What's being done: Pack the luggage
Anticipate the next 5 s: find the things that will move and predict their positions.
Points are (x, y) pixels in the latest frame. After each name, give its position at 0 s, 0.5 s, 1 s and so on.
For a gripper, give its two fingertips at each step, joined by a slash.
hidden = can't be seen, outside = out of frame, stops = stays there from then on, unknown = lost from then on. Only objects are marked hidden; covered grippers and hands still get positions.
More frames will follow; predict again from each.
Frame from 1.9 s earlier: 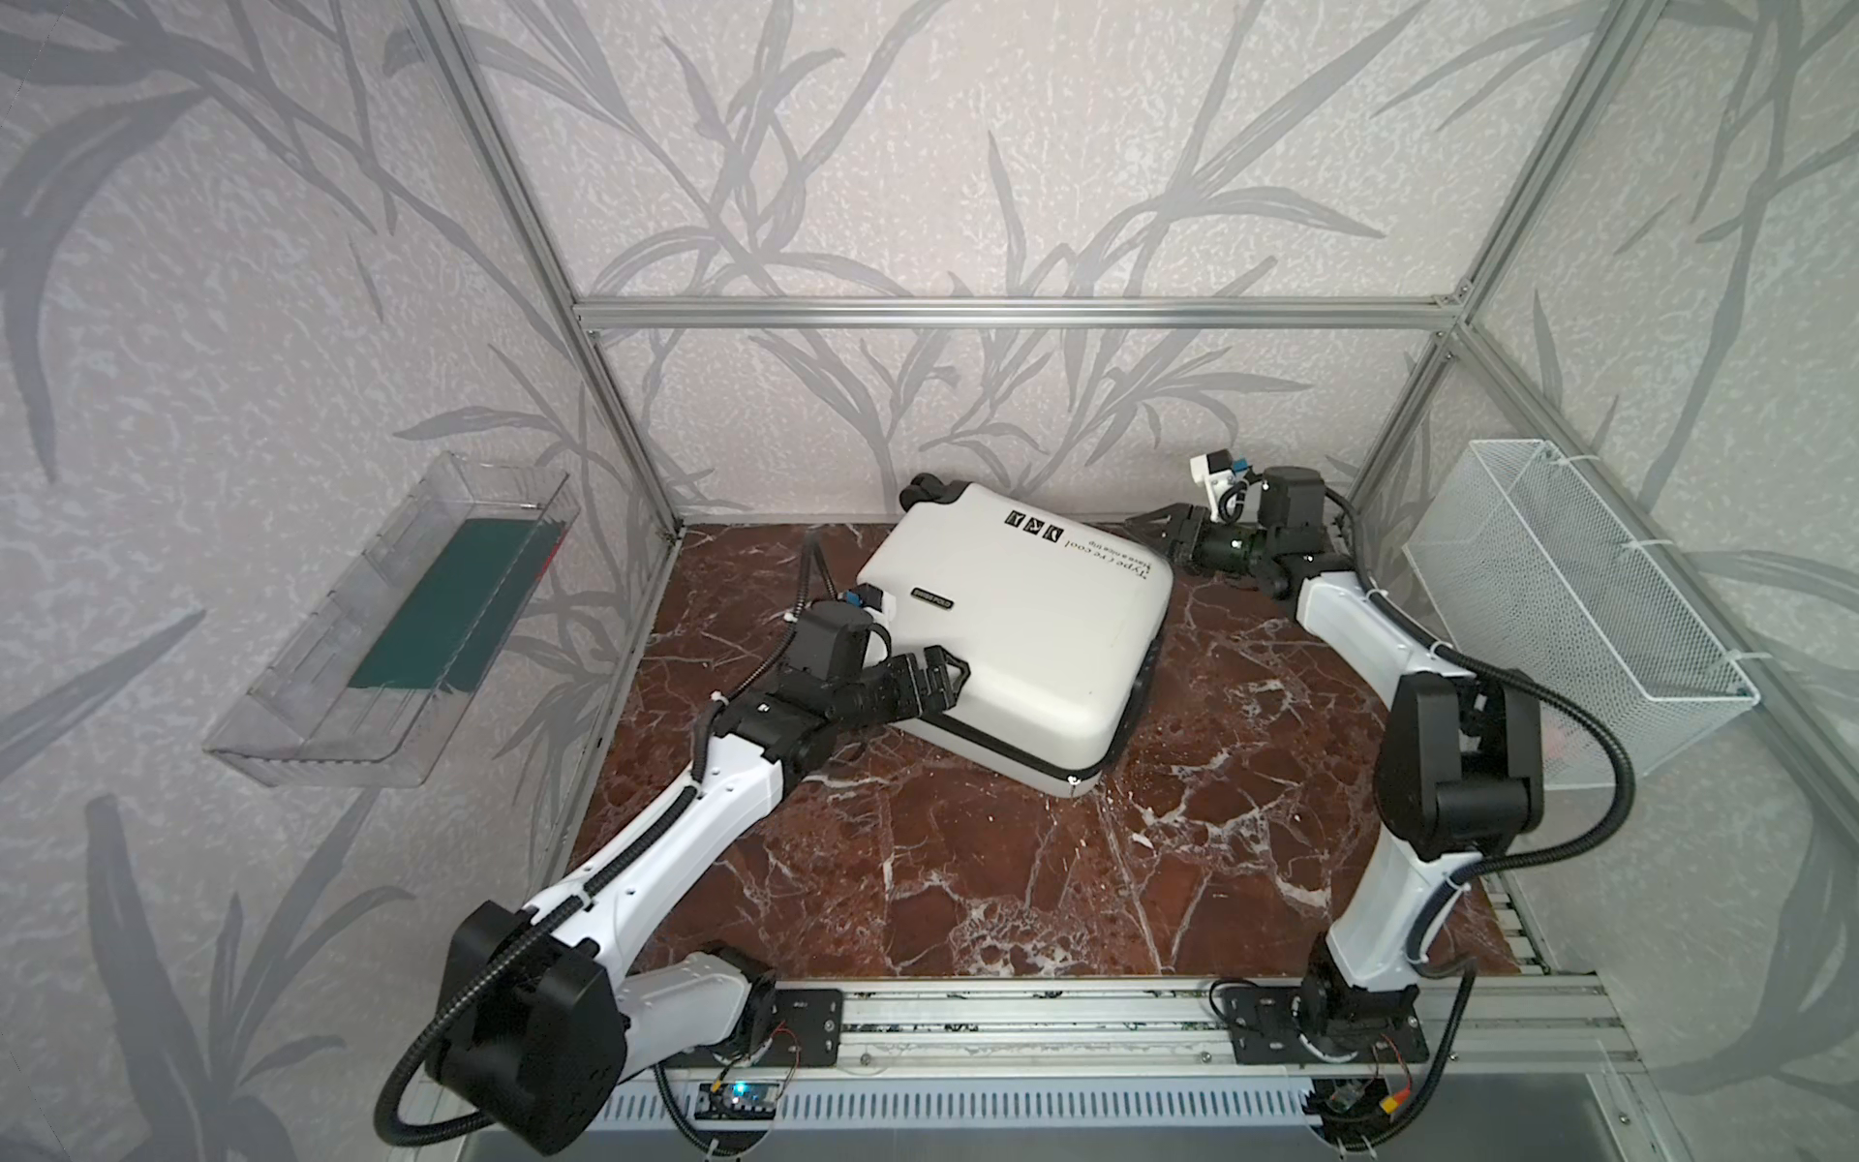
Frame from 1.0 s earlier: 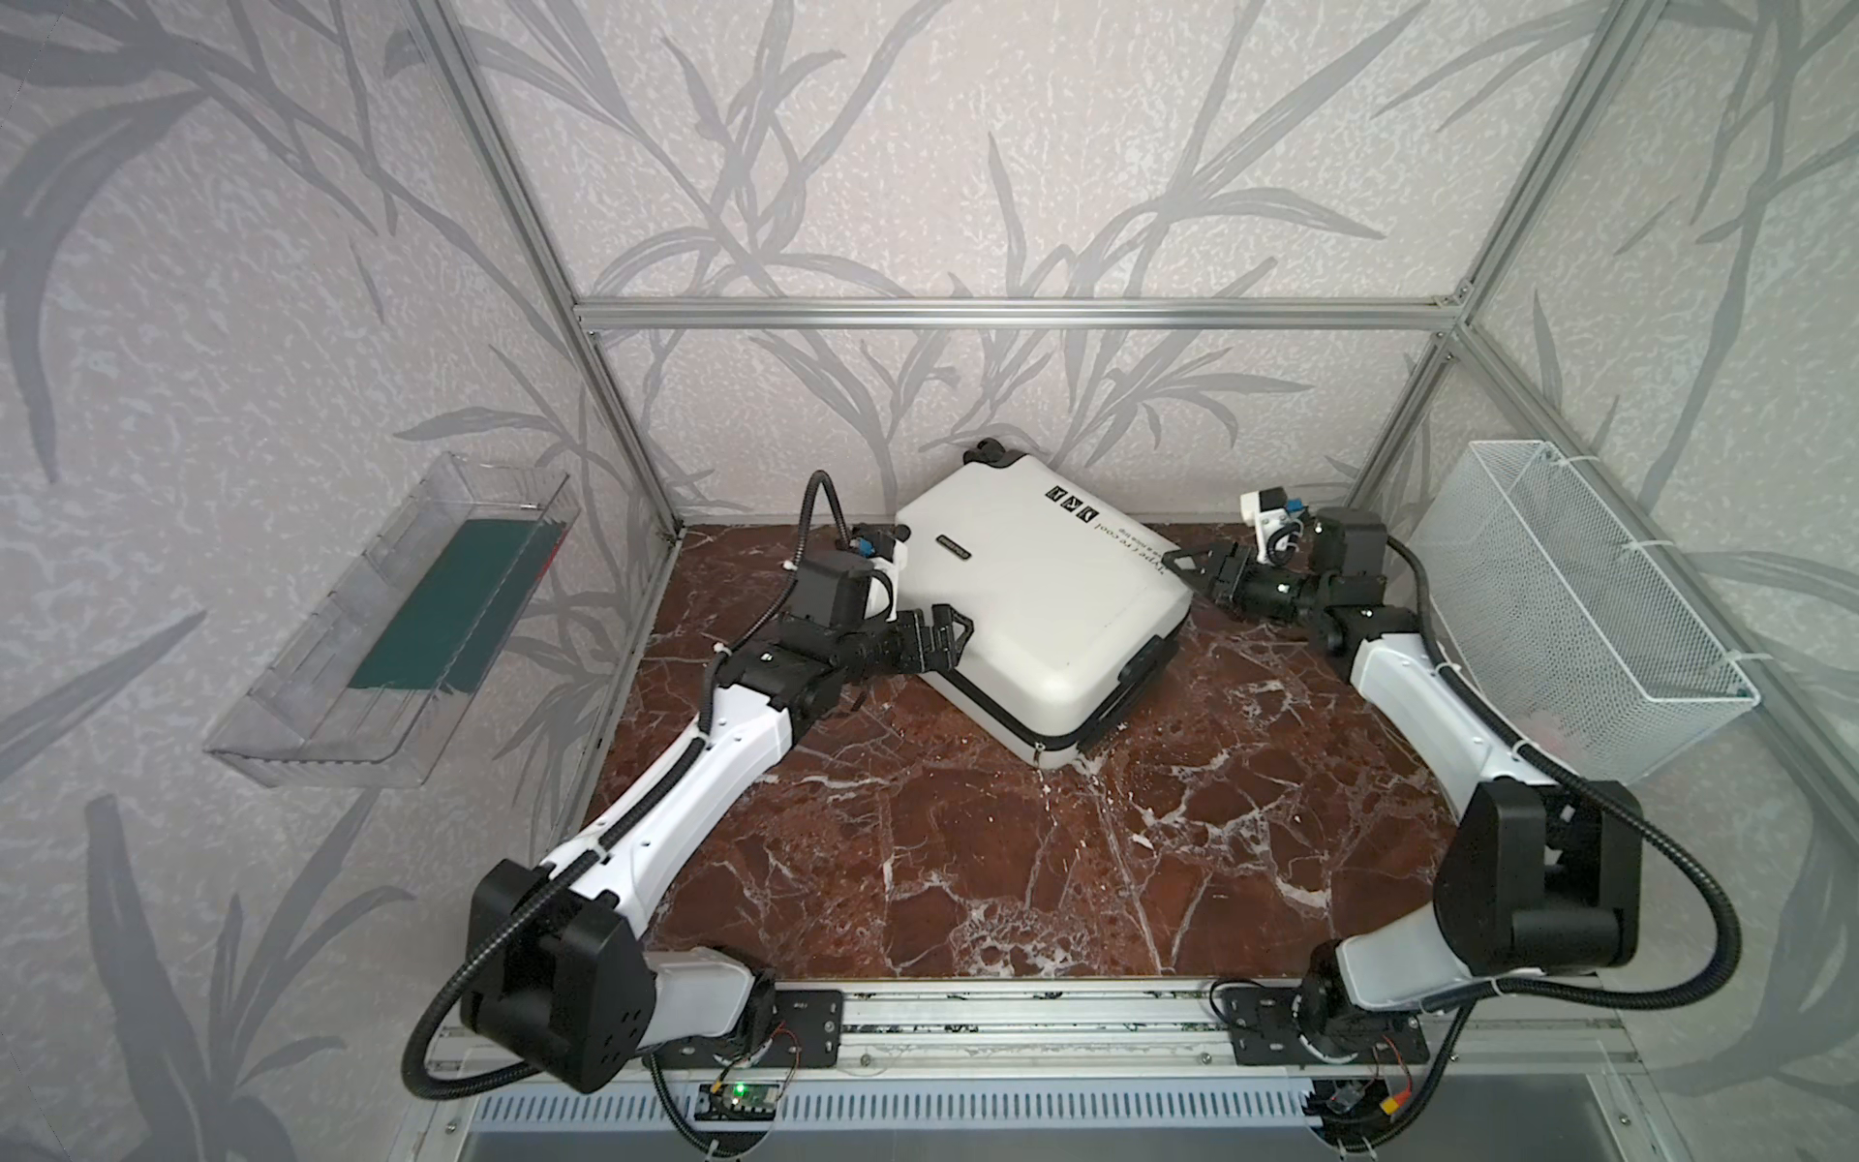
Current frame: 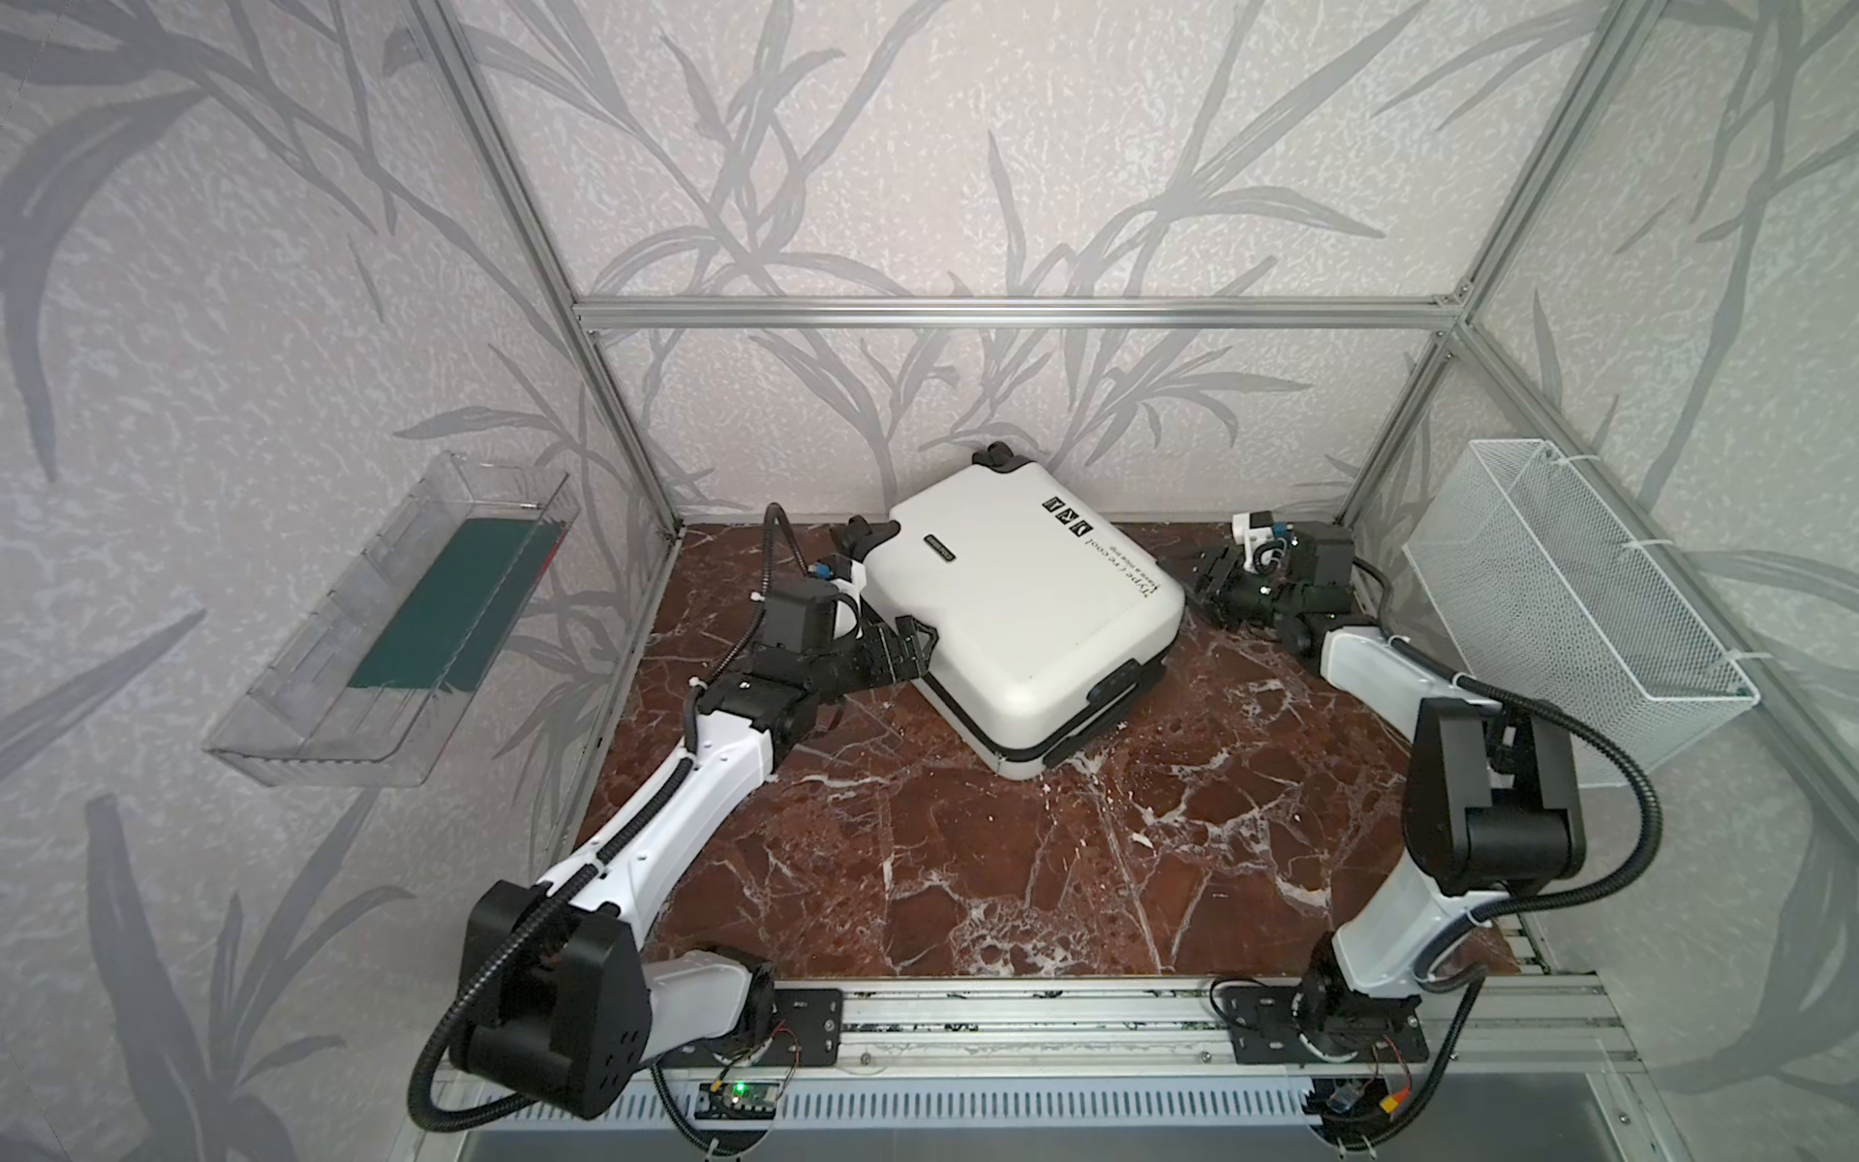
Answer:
white hard-shell suitcase: (1019, 610) (967, 636) stops
left gripper: (935, 633)/(924, 671) (903, 593)/(895, 625) (918, 575)/(906, 607) (910, 615)/(896, 653) (905, 630)/(891, 669) stops
right gripper: (1188, 569)/(1194, 598) (1095, 657)/(1112, 683) (1156, 703)/(1159, 723) (1140, 750)/(1152, 773) (1137, 741)/(1147, 764) (1133, 732)/(1142, 755) (1130, 718)/(1139, 738) (1112, 729)/(1121, 747) (1127, 735)/(1139, 755) (1123, 751)/(1135, 769) (1110, 752)/(1121, 773)

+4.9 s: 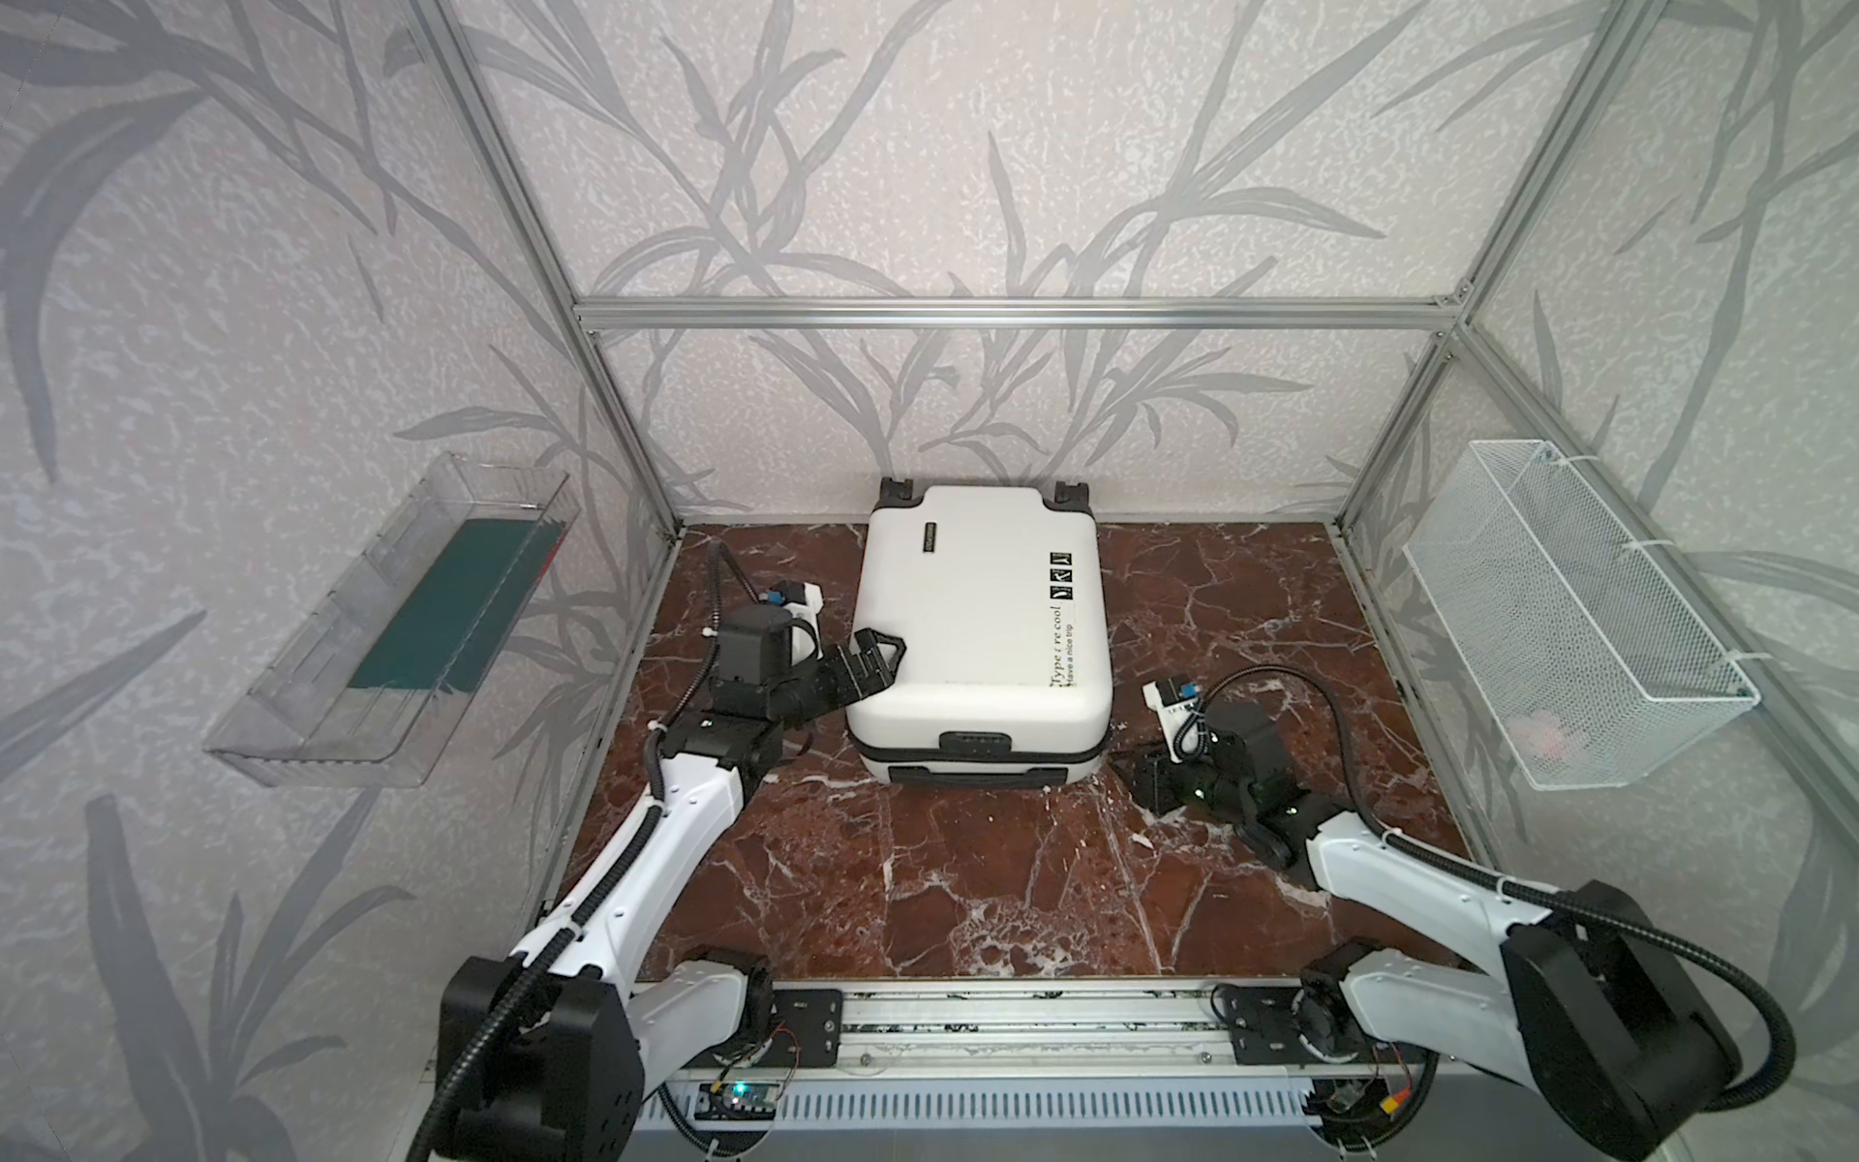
left gripper: (906, 642)/(892, 680) (906, 640)/(892, 680) (909, 639)/(894, 677) (909, 637)/(895, 675) (909, 630)/(895, 671) (891, 649)/(880, 690) (894, 728)/(887, 762) (899, 770)/(900, 796) (898, 767)/(903, 789) stops

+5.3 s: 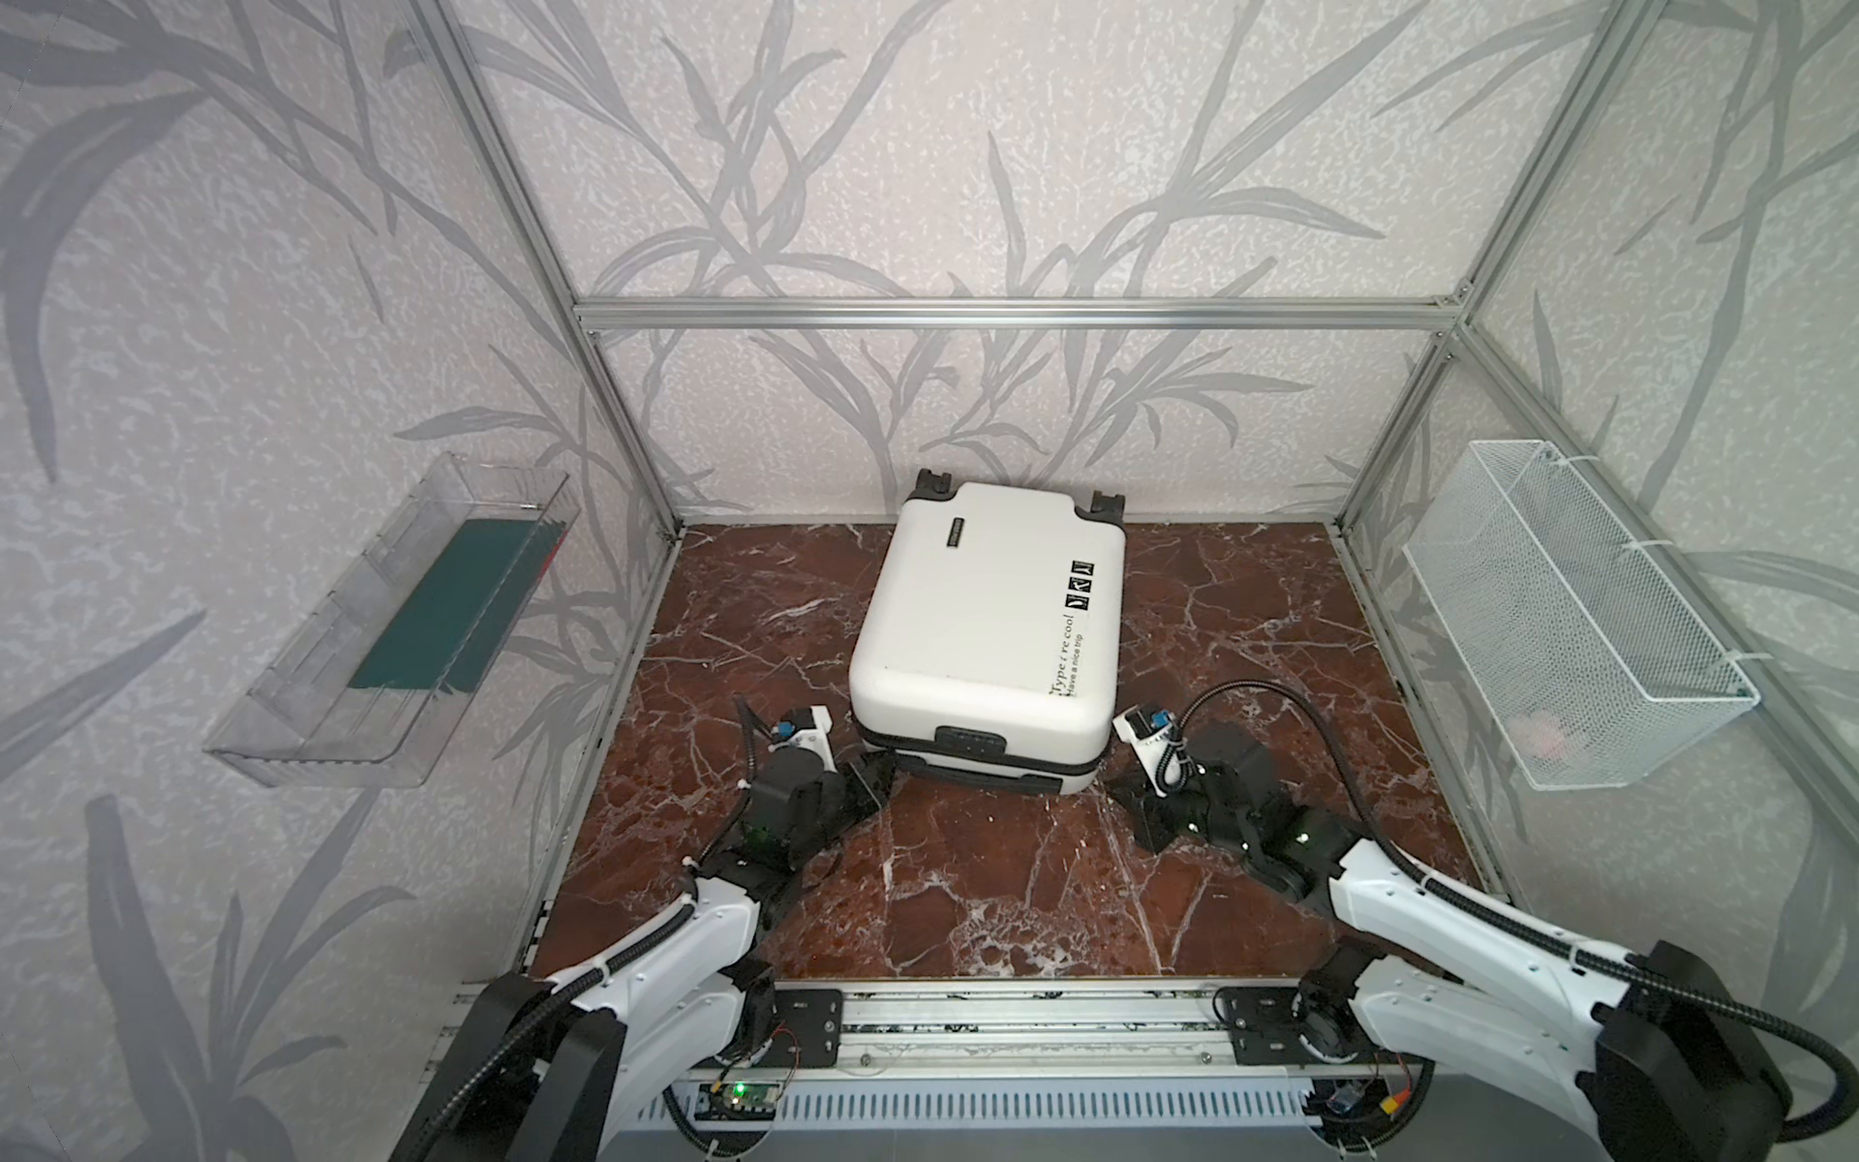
white hard-shell suitcase: (988, 633) (979, 630) (970, 630) (970, 630) (972, 625) (975, 615) (983, 602) (993, 596) stops
left gripper: (886, 752)/(895, 773) (895, 761)/(903, 779) (884, 754)/(900, 784) (867, 749)/(889, 787) (866, 744)/(890, 781) (875, 734)/(901, 772) (889, 730)/(917, 767) (893, 731)/(921, 764) (895, 723)/(917, 747) (913, 715)/(927, 732) (918, 715)/(929, 733)
right gripper: (1104, 781)/(1115, 802) (1046, 784)/(1057, 805) (1025, 793)/(1037, 813) (1025, 793)/(1037, 813) (1038, 782)/(1050, 803) (1059, 765)/(1070, 785) (1088, 734)/(1098, 753) (1112, 718)/(1121, 735) (1114, 719)/(1122, 736) (1107, 726)/(1117, 744) (1074, 744)/(1086, 764)

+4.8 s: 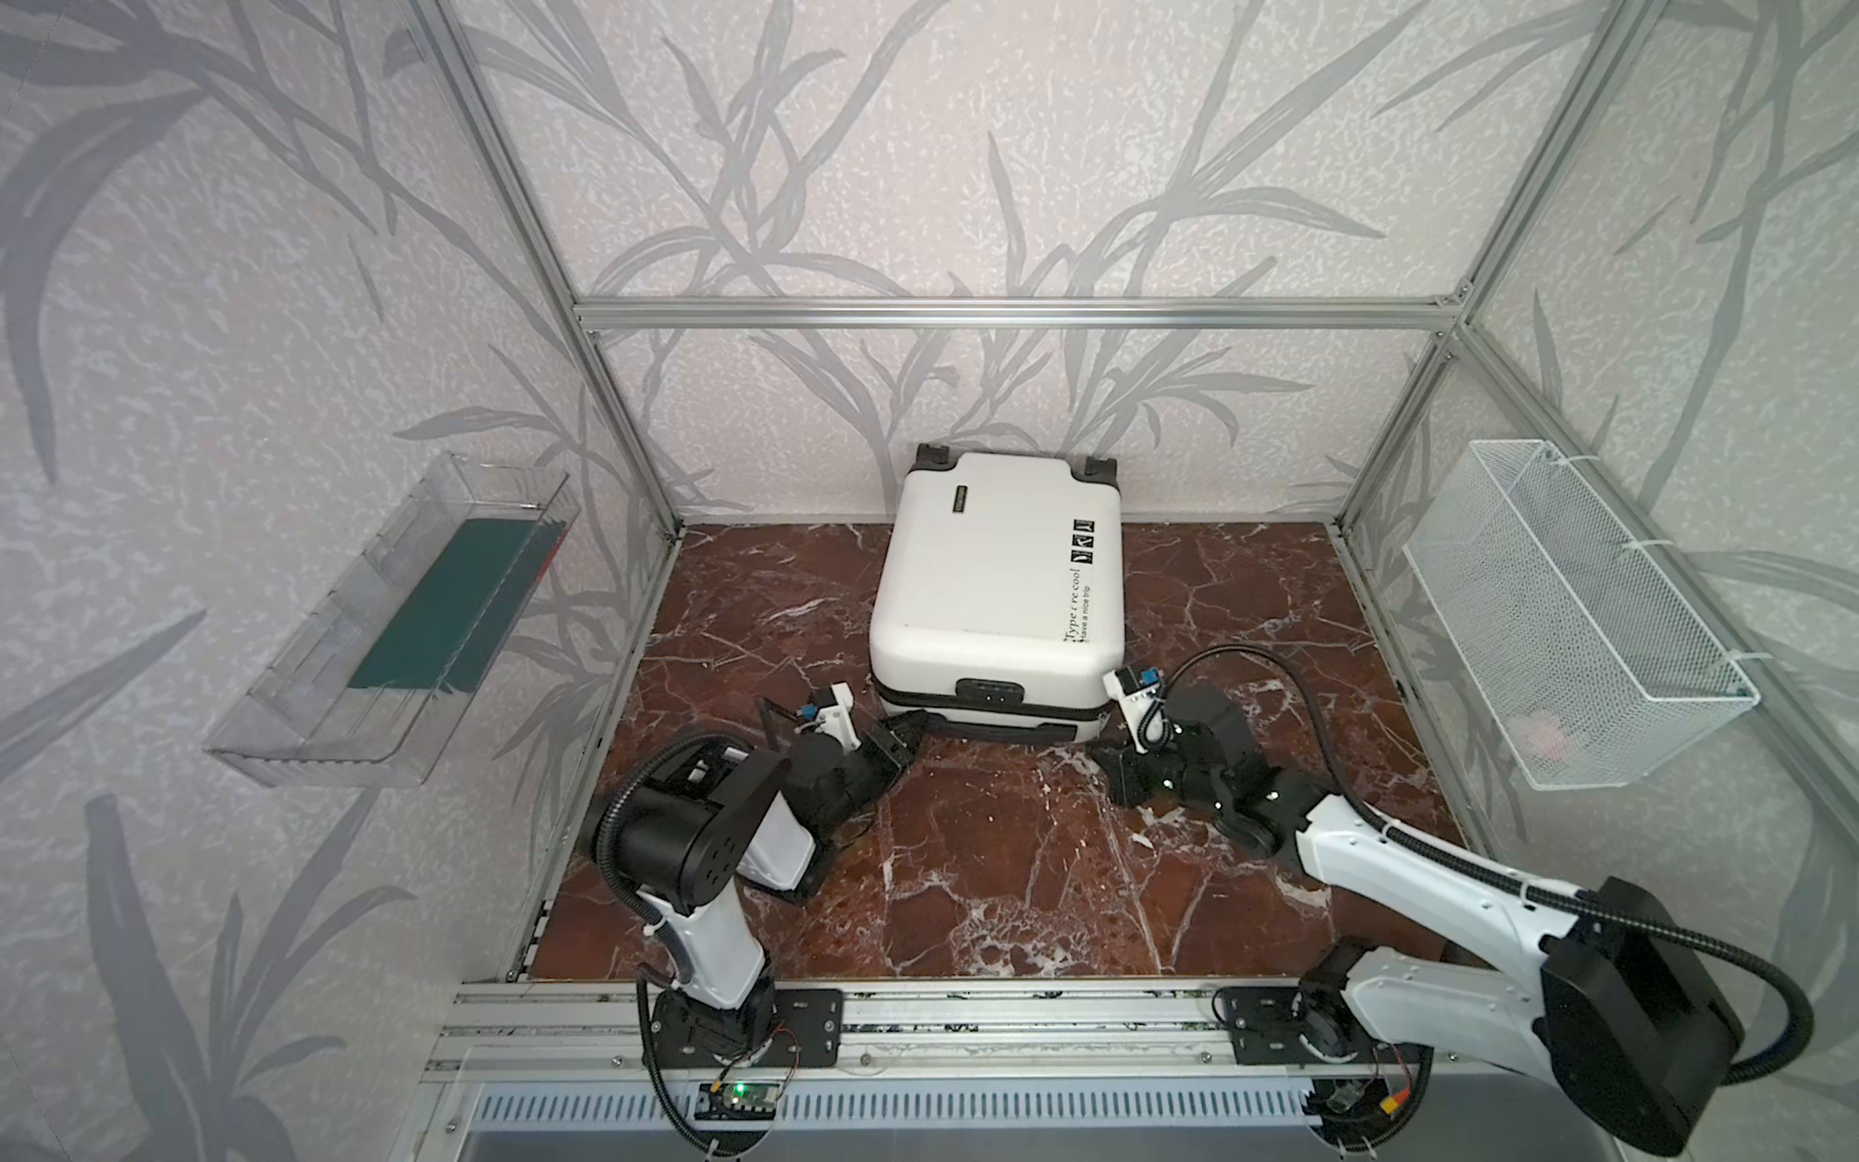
right gripper: (1083, 744)/(1095, 764) (1060, 744)/(1072, 764) (1124, 732)/(1136, 752) (1095, 738)/(1107, 755) (1091, 736)/(1101, 753) (1087, 734)/(1096, 751) (1080, 730)/(1089, 748) (1064, 718)/(1075, 738) (1082, 707)/(1094, 728) (1096, 731)/(1107, 751) (1083, 743)/(1093, 763)

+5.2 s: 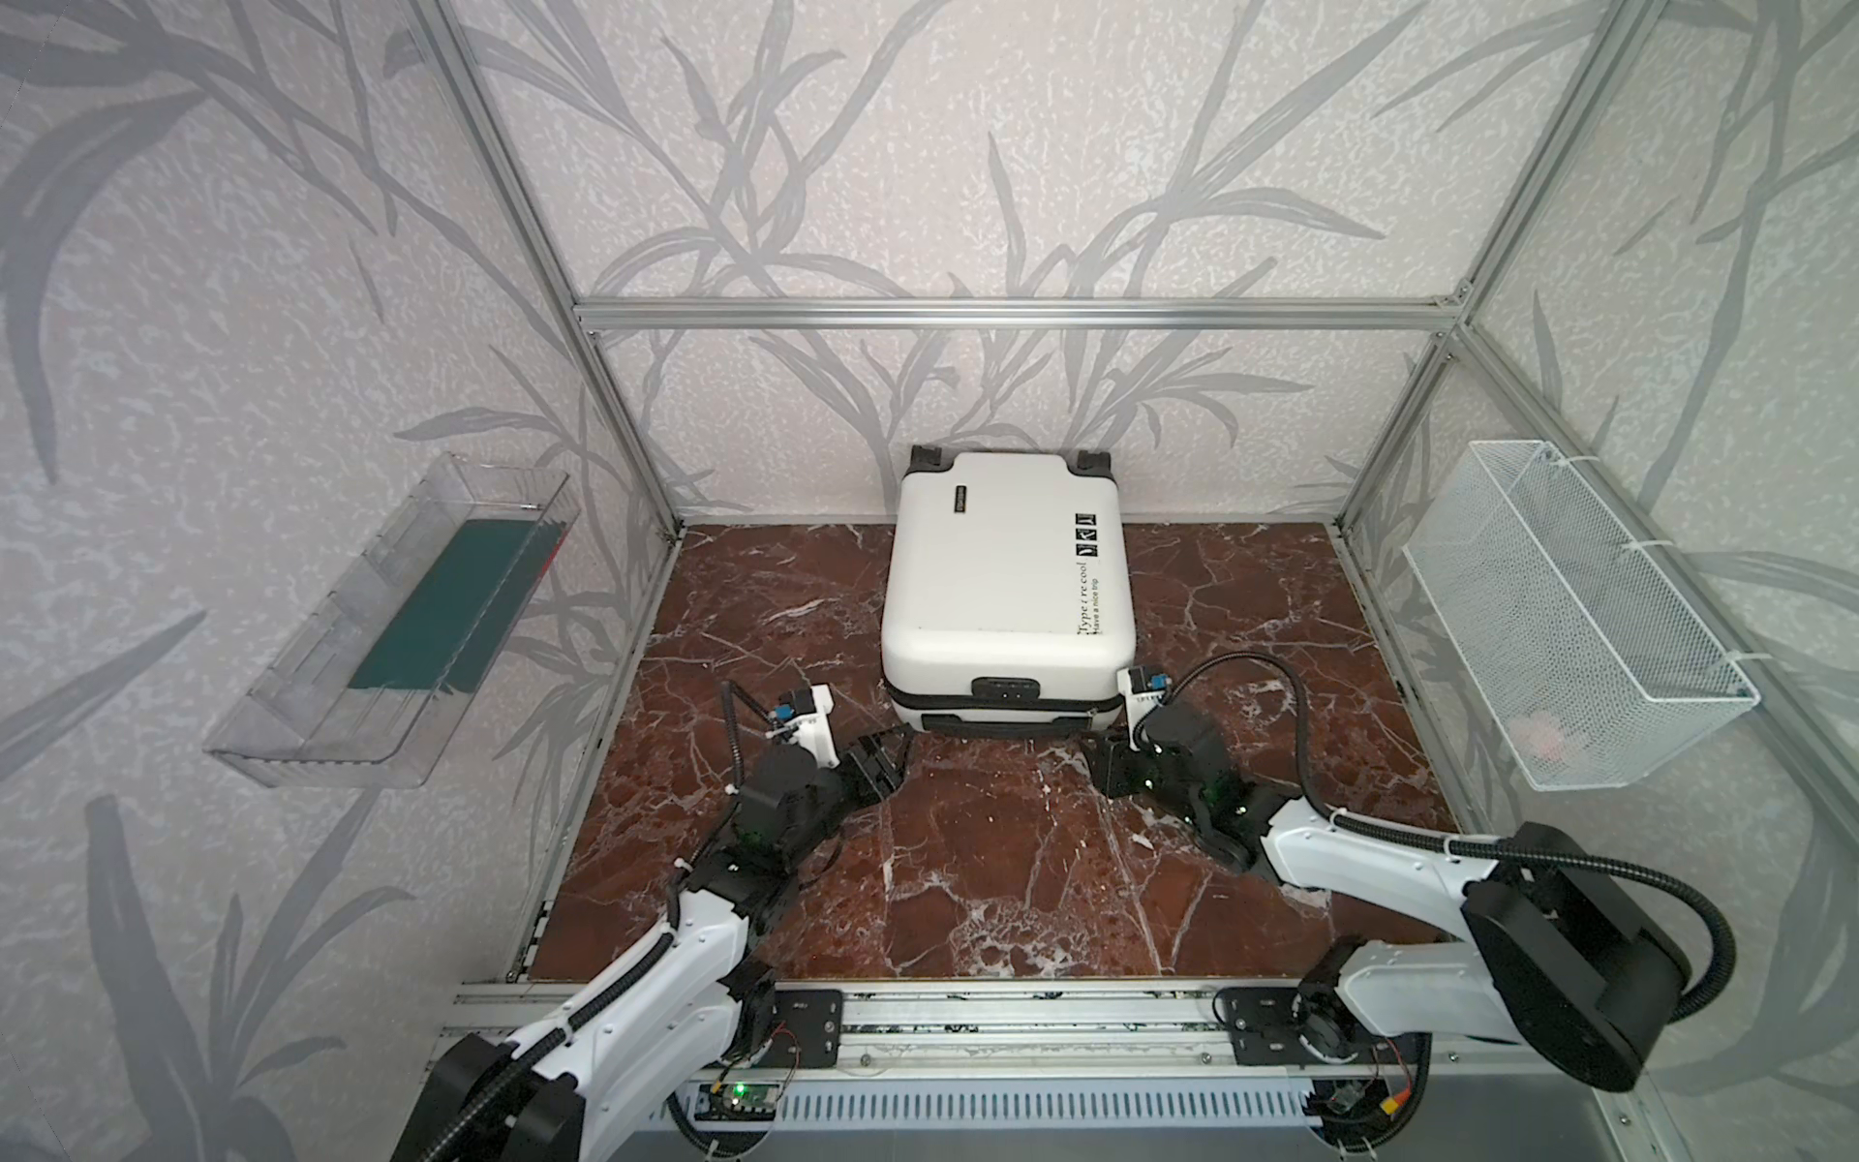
left gripper: (900, 729)/(906, 770) (899, 731)/(906, 772) (900, 731)/(911, 769) (907, 728)/(924, 761) (920, 725)/(936, 755) (945, 720)/(953, 741) (958, 718)/(967, 741) (949, 702)/(950, 738) (928, 662)/(919, 708) (904, 617)/(893, 656) (893, 593)/(882, 628)
right gripper: (1081, 738)/(1089, 758) (1084, 727)/(1089, 749) (1088, 722)/(1091, 744) (1091, 725)/(1096, 746) (1092, 726)/(1097, 747) (1076, 725)/(1082, 745) (1023, 721)/(1032, 741) (1037, 722)/(1046, 743) (1058, 719)/(1067, 740) (1067, 716)/(1075, 737) (1073, 716)/(1082, 736)

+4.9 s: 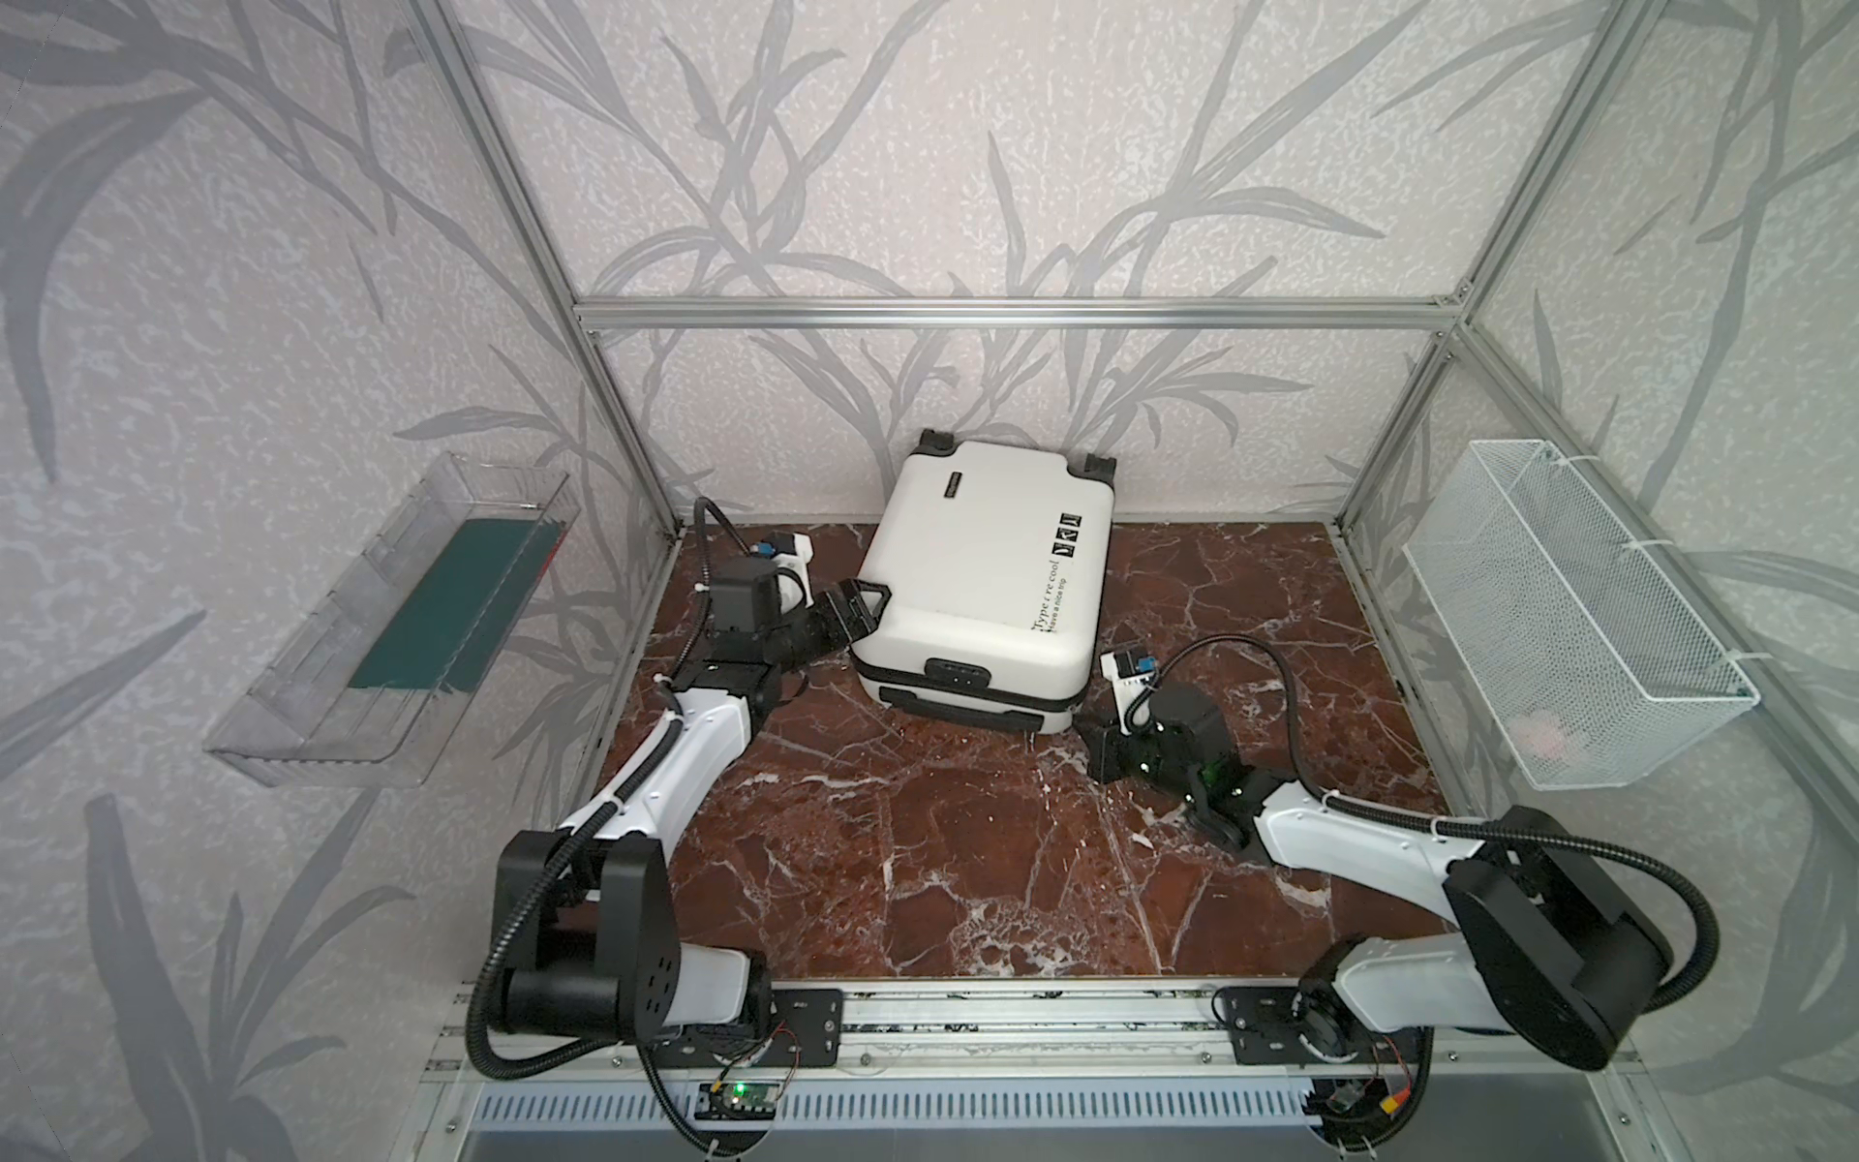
white hard-shell suitcase: (982, 584) (997, 591) (1013, 596) (1032, 600) (1059, 604) (1068, 604) stops
left gripper: (889, 590)/(877, 625) (910, 602)/(899, 640) (929, 605)/(918, 646) (948, 611)/(938, 653) (975, 618)/(964, 661) (983, 614)/(975, 658) (978, 627)/(972, 670) (927, 677)/(929, 721) (923, 728)/(914, 774) (935, 729)/(921, 775) (944, 732)/(927, 779)
right gripper: (1072, 715)/(1081, 735) (1075, 722)/(1083, 742) (1061, 729)/(1070, 747) (1025, 730)/(1035, 747) (967, 731)/(979, 745) stops

